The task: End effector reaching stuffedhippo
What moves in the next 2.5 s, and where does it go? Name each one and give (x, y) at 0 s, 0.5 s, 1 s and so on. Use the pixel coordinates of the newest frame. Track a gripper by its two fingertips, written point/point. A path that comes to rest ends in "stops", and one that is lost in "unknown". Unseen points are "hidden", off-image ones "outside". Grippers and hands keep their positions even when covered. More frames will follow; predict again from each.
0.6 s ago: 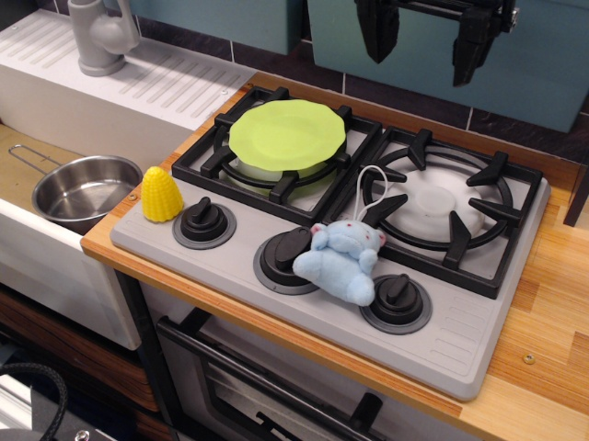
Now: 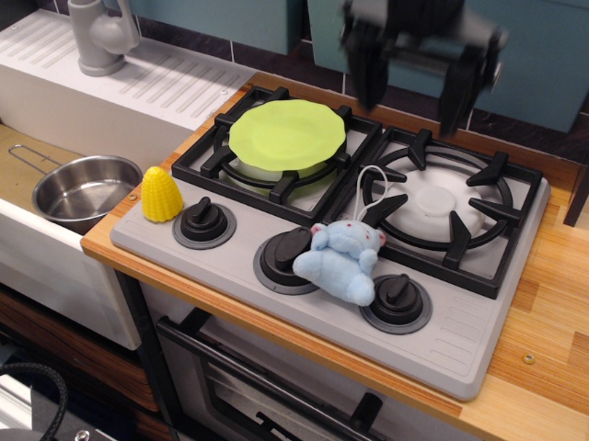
black robot gripper: (369, 109)/(448, 136) (348, 165)/(427, 199) (331, 213)/(405, 251) (321, 236)/(389, 271) (313, 246)/(375, 276) (313, 246)/(375, 276)

